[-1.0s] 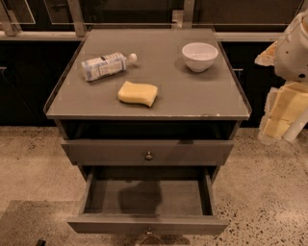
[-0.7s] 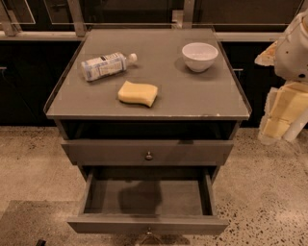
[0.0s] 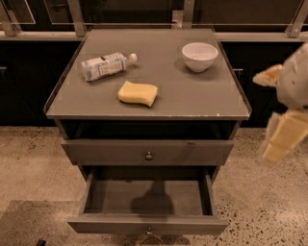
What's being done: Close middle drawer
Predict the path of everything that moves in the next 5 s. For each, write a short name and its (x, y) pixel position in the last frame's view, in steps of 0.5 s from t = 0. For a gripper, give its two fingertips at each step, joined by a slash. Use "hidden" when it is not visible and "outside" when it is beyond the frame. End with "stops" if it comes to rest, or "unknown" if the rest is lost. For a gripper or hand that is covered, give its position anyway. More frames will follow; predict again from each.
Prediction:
gray wooden drawer with metal knob: (148, 202) (148, 202) (148, 202) (148, 202) (148, 202) (148, 202) (148, 202) (148, 202) (148, 202) (149, 196) (149, 192)
robot gripper: (254, 79)/(264, 162) (244, 128)/(245, 209) (227, 179)/(215, 244) (217, 202)/(208, 241) (210, 217)/(208, 224) (212, 220)/(212, 224) (218, 220)/(217, 222) (209, 228)/(209, 231) (201, 235)/(200, 239) (197, 230)/(197, 234) (194, 221)/(194, 224)

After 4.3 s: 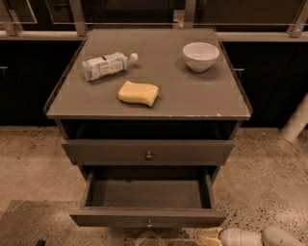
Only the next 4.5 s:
gray wooden drawer with metal knob: (149, 198) (149, 193) (149, 189) (149, 185) (150, 182) stops
robot gripper: (198, 233)/(198, 237) (195, 224)/(195, 228) (193, 215)/(192, 218) (190, 206)/(190, 209) (187, 198)/(187, 201) (185, 190)/(185, 193) (185, 187)/(185, 190) (186, 194)/(186, 197) (186, 204)/(186, 208) (186, 205)/(186, 209)

